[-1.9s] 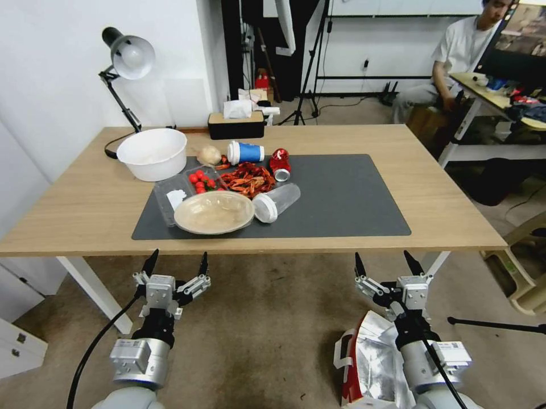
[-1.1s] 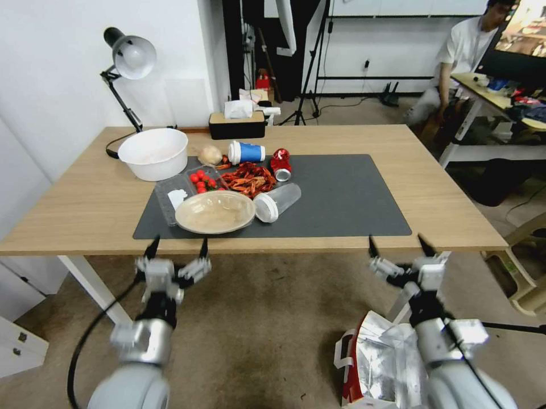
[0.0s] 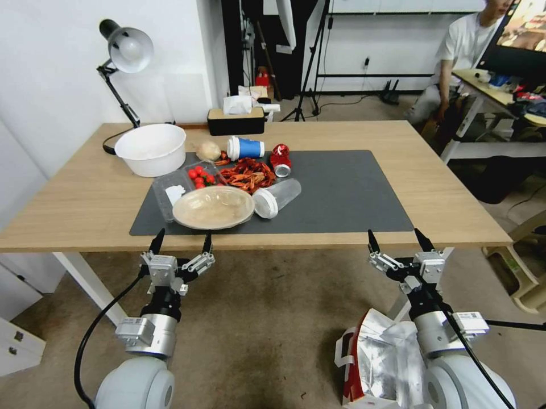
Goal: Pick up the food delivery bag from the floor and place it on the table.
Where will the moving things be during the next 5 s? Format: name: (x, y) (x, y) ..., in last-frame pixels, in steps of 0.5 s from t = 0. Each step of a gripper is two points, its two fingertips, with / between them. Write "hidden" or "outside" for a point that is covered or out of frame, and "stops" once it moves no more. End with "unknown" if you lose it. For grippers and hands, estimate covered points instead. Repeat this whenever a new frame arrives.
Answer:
red and white delivery bag: (387, 366) (389, 363) (391, 361) (393, 359) (395, 357) (398, 355) (400, 353) (402, 351) (406, 349) (409, 348) (411, 345)
robot's left gripper: (166, 229)/(211, 230) (169, 231)/(213, 233) (173, 232)/(217, 235) (174, 234)/(218, 237) (175, 235)/(219, 238) stops

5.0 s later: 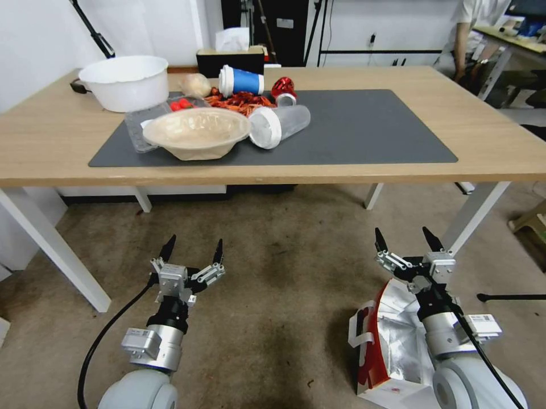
red and white delivery bag: (411, 345) (415, 343) (417, 342) (421, 341) (425, 339) (431, 338) stops
robot's left gripper: (177, 236)/(222, 240) (176, 238)/(221, 242) (174, 237)/(219, 241) (173, 237)/(218, 240) (173, 236)/(218, 239) (173, 237)/(218, 240) (173, 238)/(217, 241) (167, 234)/(212, 236) (160, 238)/(205, 238) (167, 244)/(210, 245) (168, 248)/(211, 248)
robot's right gripper: (425, 227)/(379, 228) (424, 225)/(378, 227) (425, 226)/(379, 227) (426, 227)/(380, 228) (425, 228)/(379, 230) (422, 228)/(376, 230) (419, 230)/(374, 232) (429, 226)/(383, 227) (472, 239)/(420, 242) (499, 256)/(446, 257) (511, 277)/(460, 274)

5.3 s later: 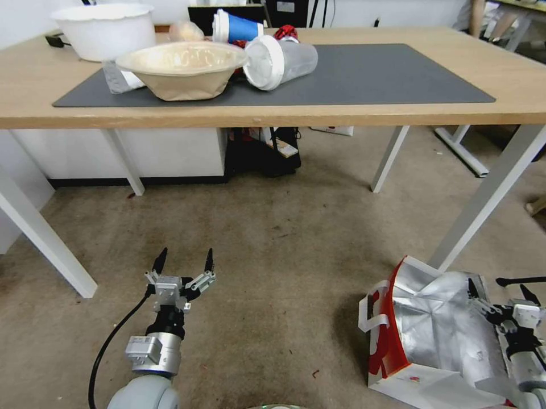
red and white delivery bag: (435, 337) (435, 337) (435, 337) (433, 332) (423, 320) (405, 311) (396, 302) (387, 299) (375, 302) (364, 305) (353, 318)
robot's right gripper: (522, 286)/(471, 280) (507, 290)/(468, 281) (483, 290)/(470, 287) (477, 287)/(477, 287) (462, 264)/(462, 264) (429, 234)/(429, 234) (419, 224)/(418, 224) (411, 214)/(410, 214) (405, 213)/(405, 213) (398, 208)/(398, 209) (394, 228)/(394, 229)

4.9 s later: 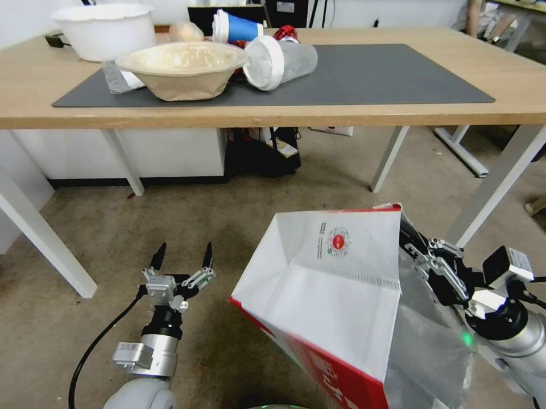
red and white delivery bag: (353, 317) (350, 323) (350, 327) (351, 330) (351, 333) (351, 336) (352, 335) (352, 336) (354, 338) stops
robot's left gripper: (167, 243)/(211, 243) (165, 241)/(210, 242) (166, 242)/(211, 243) (166, 241)/(211, 243) (161, 240)/(208, 242) (157, 238)/(206, 241) (159, 238)/(207, 240) (159, 237)/(207, 240) (156, 236)/(205, 238) stops
robot's right gripper: (393, 226)/(393, 226) (394, 231)/(394, 231) (394, 237)/(394, 237) (393, 240)/(393, 241) (393, 241)/(393, 241) (393, 244)/(393, 244) (394, 243)/(394, 244) (394, 244)/(394, 244) (395, 246)/(395, 247) stops

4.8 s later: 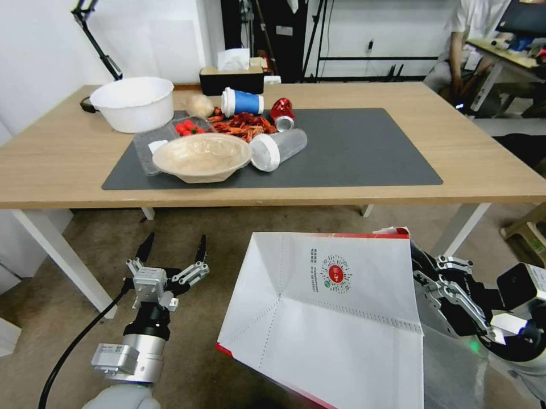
red and white delivery bag: (355, 341) (357, 340) (357, 339) (356, 337) (353, 336) (349, 332) (346, 325) (344, 312) (347, 276) (358, 236) (387, 193)
robot's right gripper: (396, 248)/(396, 248) (399, 247)/(399, 247) (400, 246)/(400, 246) (398, 244)/(398, 245) (397, 243)/(397, 243) (394, 242)/(394, 243) (392, 242)/(392, 242) (391, 222)/(391, 222) (407, 177)/(407, 177) (450, 113)/(450, 113) (486, 76)/(486, 76)

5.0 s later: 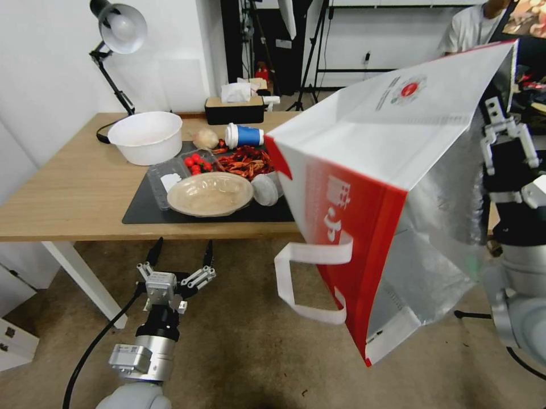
red and white delivery bag: (387, 193) (399, 165) (396, 155) (393, 145) (390, 135) (381, 132) (368, 133) stops
robot's right gripper: (486, 76)/(486, 76) (510, 46)/(510, 46) (492, 54)/(492, 54) (499, 66)/(499, 66) (493, 70)/(490, 58) (489, 80)/(481, 55) (482, 90)/(468, 69) (463, 125)/(432, 125) (429, 176)/(388, 180) (406, 223)/(365, 225) (396, 238)/(356, 241)

